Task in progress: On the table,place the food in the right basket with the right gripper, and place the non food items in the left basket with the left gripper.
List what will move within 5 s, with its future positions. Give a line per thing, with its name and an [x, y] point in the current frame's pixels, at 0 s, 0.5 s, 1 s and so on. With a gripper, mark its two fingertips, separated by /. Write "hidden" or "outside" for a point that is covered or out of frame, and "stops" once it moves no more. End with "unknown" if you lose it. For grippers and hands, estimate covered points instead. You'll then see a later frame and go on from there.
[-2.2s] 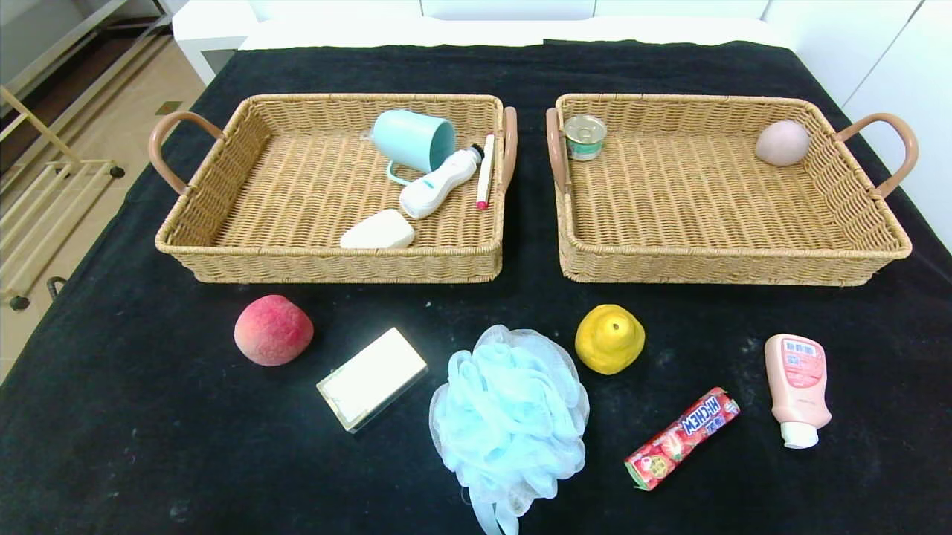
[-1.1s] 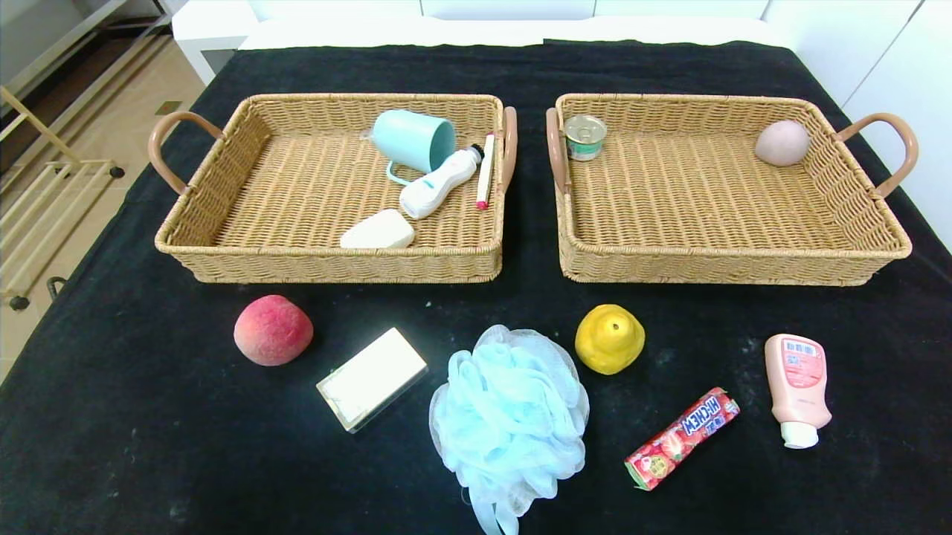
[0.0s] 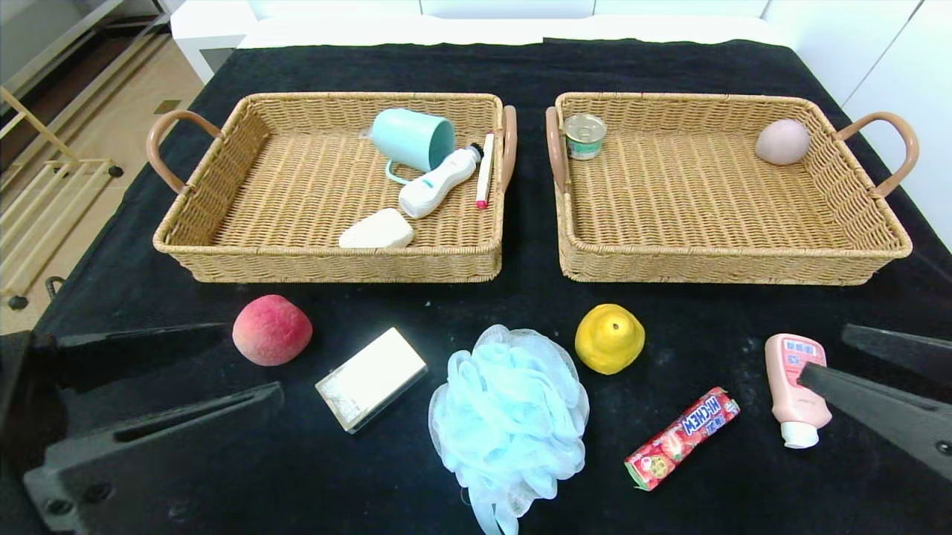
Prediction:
left gripper: [281, 391]/[226, 331] [316, 383]/[259, 330] [336, 377]/[278, 328] stops
right gripper: [800, 373]/[843, 333] [753, 357]/[804, 329] [721, 346]/[779, 326] [721, 339]/[776, 328] [729, 340]/[771, 343] [704, 374]/[747, 383] [675, 389]/[729, 409] [660, 389]/[719, 421] [654, 393]/[715, 428] [657, 399]/[712, 430] [677, 408]/[710, 428]

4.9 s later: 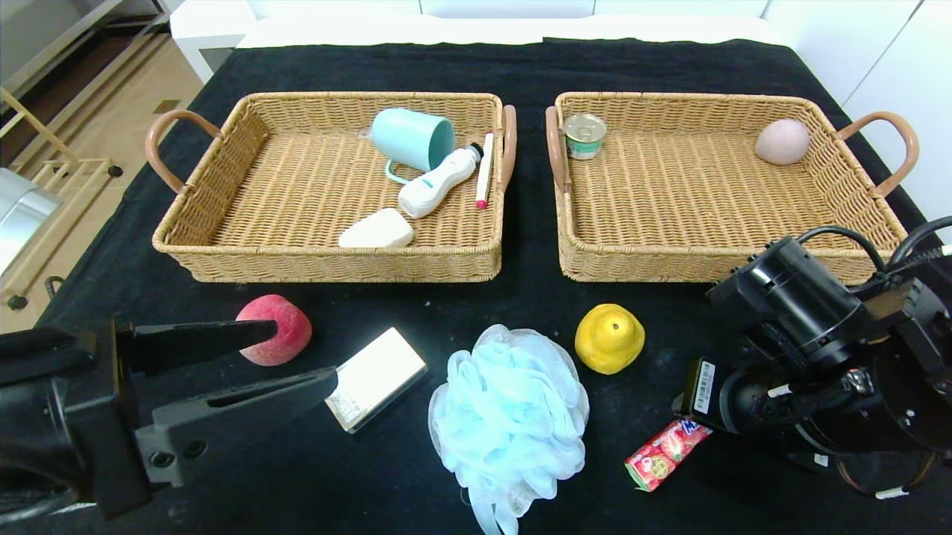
red Hi-Chew candy pack: [681, 438] [683, 443] [684, 444] [698, 425] [715, 361] [734, 261] [729, 199] [704, 184] [695, 180] [674, 209] [672, 211]
right gripper: [674, 407]/[710, 428] [686, 412]/[711, 427] [686, 412]/[712, 427] [694, 392]/[721, 403] [712, 329]/[738, 340] [734, 234]/[758, 245] [728, 180]/[751, 189] [708, 159]/[728, 169] [702, 153]/[720, 163] [685, 145]/[728, 166] [686, 182]/[726, 190]

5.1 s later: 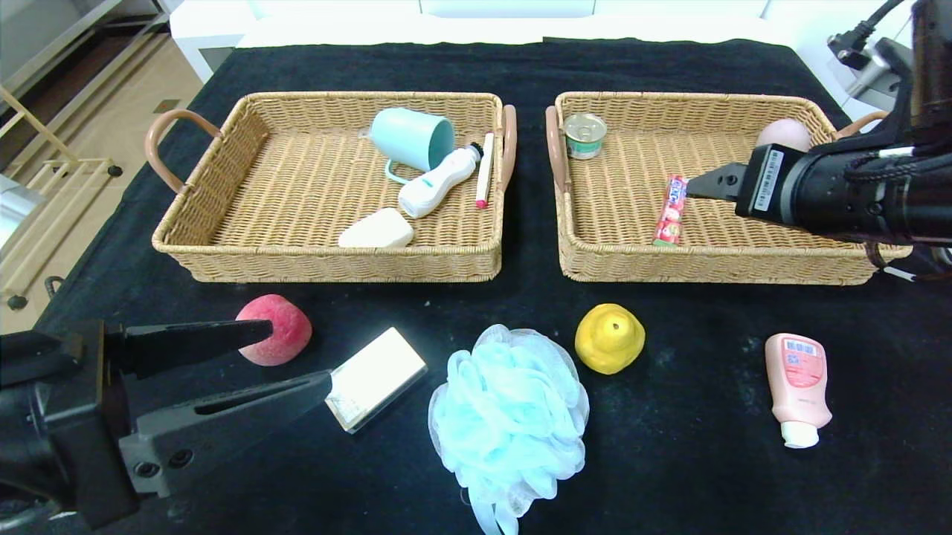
yellow pear: [610, 339] [610, 339] [610, 339] [610, 339] [610, 339] [610, 339] [610, 339] [610, 339] [610, 339] [625, 312] [645, 276]
right gripper: [686, 187]/[726, 193] [677, 251]/[717, 254] [620, 309]/[672, 317] [579, 317]/[641, 331] [558, 325]/[626, 343] [558, 335]/[634, 348] [564, 339]/[635, 348] [569, 339]/[635, 348] [571, 339]/[635, 348] [587, 311]/[651, 320] [608, 272]/[672, 282]

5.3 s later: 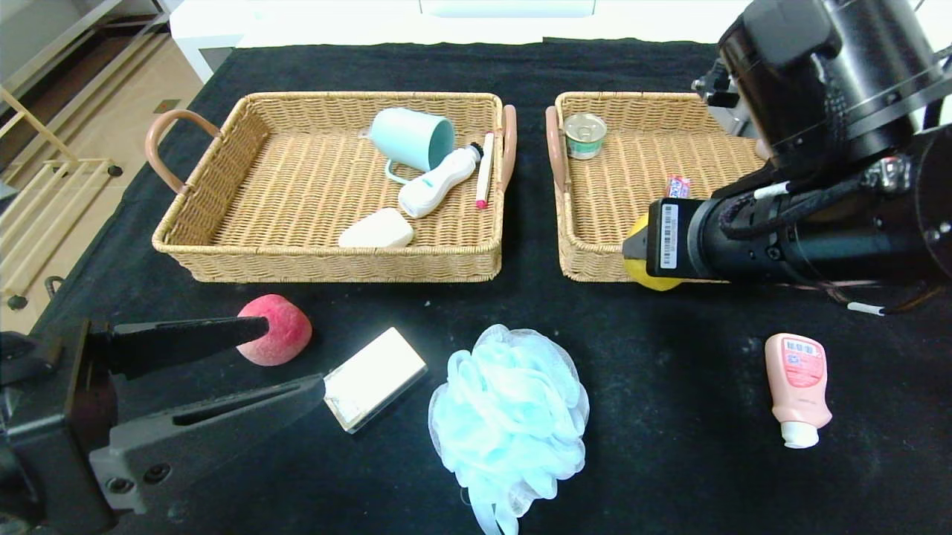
yellow pear: [659, 251] [658, 219] [657, 187] [645, 172] [627, 169] [608, 166] [602, 166] stops
left gripper: [324, 383]/[268, 324] [319, 382]/[263, 321] [313, 381]/[258, 319] [311, 381]/[256, 318] [311, 381]/[256, 318] [311, 382]/[256, 318] [311, 382]/[256, 318] [311, 383]/[256, 319] [312, 389]/[257, 323] [319, 411]/[265, 336] [323, 424]/[269, 344]
right gripper: [622, 247]/[686, 257] [624, 214]/[684, 225] [627, 181]/[682, 193] [629, 169]/[685, 180] [631, 170]/[691, 181] [633, 172]/[697, 182] [656, 197]/[714, 205] [689, 235]/[737, 237] [699, 263]/[743, 263] [706, 278]/[749, 279] [744, 310]/[785, 313]

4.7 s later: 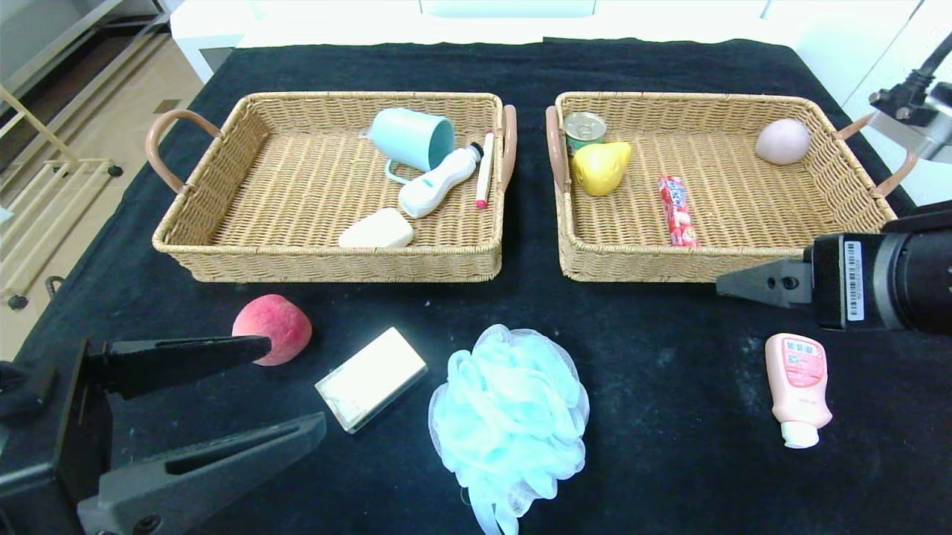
pink bottle with white cap: [797, 388] [797, 388] [797, 388] [797, 388] [797, 388] [798, 386] [799, 385] [799, 381] [770, 401] [704, 450] [654, 469]
right gripper: [716, 284]/[757, 285] [765, 332]/[807, 335] [766, 361]/[817, 366] [753, 366]/[821, 370] [747, 371]/[824, 374] [761, 372]/[824, 374] [765, 372]/[824, 373] [763, 368]/[825, 368] [733, 389]/[797, 384] [668, 441]/[733, 431] [619, 463]/[682, 452]

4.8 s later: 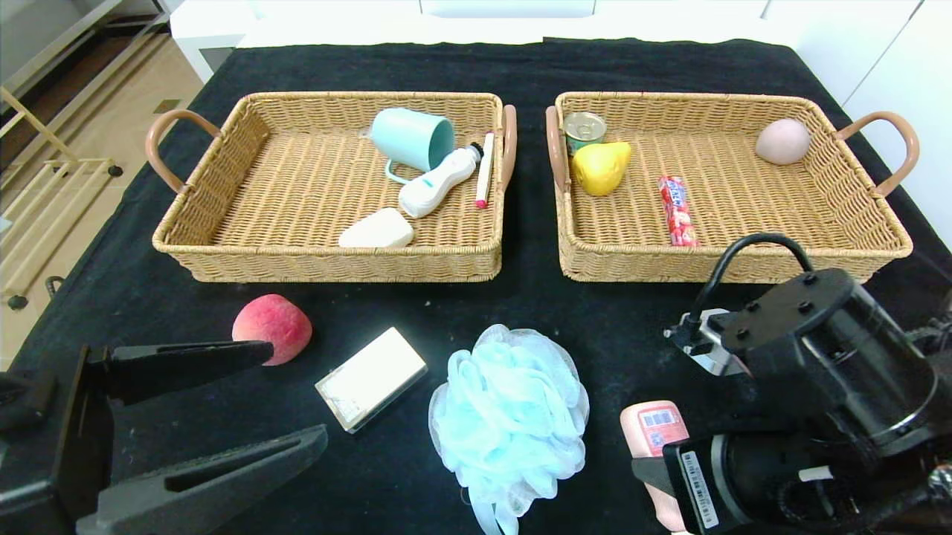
pink bottle with white cap: [666, 473] [636, 464] [634, 464] [629, 461] stops
left gripper: [327, 434]/[274, 349] [326, 434]/[272, 348] [323, 434]/[271, 348] [323, 433]/[271, 346] [323, 432]/[270, 346] [324, 430]/[270, 346] [324, 429]/[269, 346] [324, 428]/[268, 346] [324, 408]/[256, 335] [338, 414]/[259, 340] [457, 383]/[360, 328]
right gripper: [632, 467]/[696, 455] [602, 458]/[663, 447] [599, 456]/[660, 446] [595, 453]/[659, 443] [613, 419]/[676, 400] [631, 383]/[695, 354] [650, 346]/[714, 308] [635, 341]/[696, 296] [640, 336]/[701, 292] [654, 324]/[717, 284] [665, 309]/[729, 273]

